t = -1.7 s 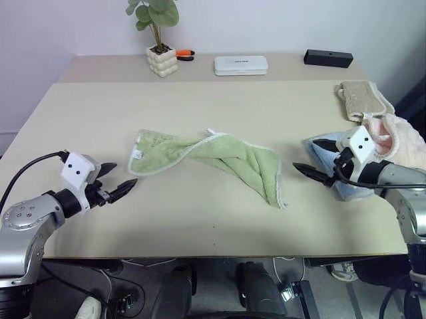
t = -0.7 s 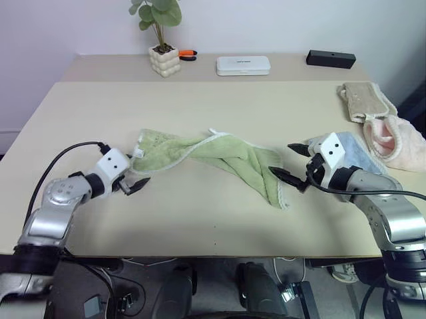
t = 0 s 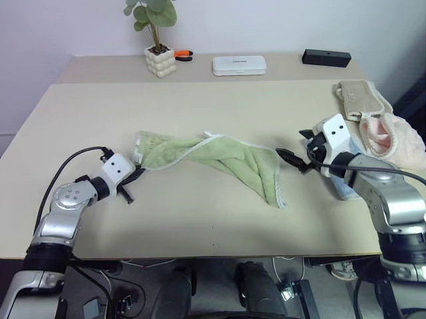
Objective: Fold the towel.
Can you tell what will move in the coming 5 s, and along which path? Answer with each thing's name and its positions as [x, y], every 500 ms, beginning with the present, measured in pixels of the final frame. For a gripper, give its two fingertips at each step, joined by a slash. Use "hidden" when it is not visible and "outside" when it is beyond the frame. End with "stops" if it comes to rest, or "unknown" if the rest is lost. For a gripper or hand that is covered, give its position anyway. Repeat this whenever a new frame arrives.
green towel: [214, 159] [221, 156] [227, 153] [228, 133] [207, 85] [199, 168] [203, 163] [203, 163] [199, 162] stops
left gripper: [141, 165]/[145, 169] [140, 154]/[143, 157] [138, 143]/[141, 146] [127, 120]/[130, 123] [92, 89]/[94, 92] [106, 184]/[110, 187] [119, 156]/[122, 158] [121, 152]/[132, 160] [107, 139]/[124, 142] [109, 133]/[127, 139] [166, 157]/[179, 171]
right gripper: [276, 149]/[298, 132] [277, 138]/[292, 126] [278, 128]/[286, 120] [282, 104]/[284, 100] [289, 72]/[292, 67] [283, 174]/[285, 169] [275, 148]/[278, 143] [270, 151]/[279, 138] [268, 153]/[282, 134] [268, 169]/[286, 153] [266, 175]/[272, 166]

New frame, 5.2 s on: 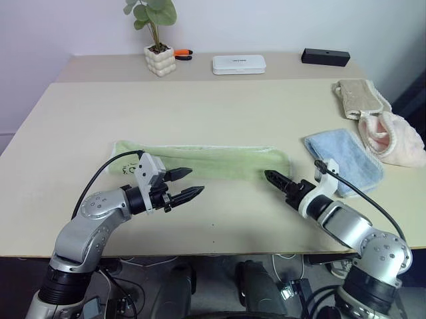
green towel: [198, 161] [224, 161] [234, 162] [225, 163] [222, 163] [222, 164] [222, 164] [222, 165] [222, 165] [191, 155] [201, 159]
left gripper: [193, 170]/[204, 187] [203, 172]/[215, 190] [210, 173]/[224, 190] [213, 173]/[226, 189] [211, 172]/[224, 188] [204, 171]/[216, 184] [191, 168]/[196, 179] [178, 166]/[177, 174] [167, 168]/[169, 172] [144, 134]/[146, 137] [206, 163]/[209, 165]
right gripper: [266, 175]/[265, 170] [302, 167]/[302, 163] [296, 159]/[297, 156] [250, 170]/[252, 167] [245, 160]/[248, 155] [249, 146]/[253, 138] [236, 154]/[244, 136] [222, 162]/[234, 135] [219, 166]/[232, 136] [230, 172]/[244, 145] [236, 173]/[252, 149]

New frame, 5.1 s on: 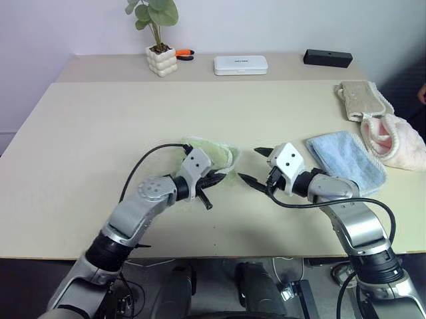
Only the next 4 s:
green towel: [206, 160] [205, 161] [204, 161] [204, 163] [204, 163] [195, 157] [142, 119] [48, 159] [56, 158]
left gripper: [222, 172]/[226, 175] [200, 153]/[205, 157] [186, 142]/[188, 143] [188, 152]/[193, 154] [165, 146]/[177, 149] [187, 156]/[183, 163] [128, 126]/[130, 129] [51, 174]/[55, 177] [40, 120]/[76, 114]
right gripper: [237, 173]/[254, 149] [237, 160]/[248, 143] [227, 143]/[229, 139] [212, 165]/[215, 159] [218, 174]/[229, 152] [213, 193]/[225, 162] [213, 194]/[224, 163] [208, 196]/[220, 164] [225, 177]/[241, 154]

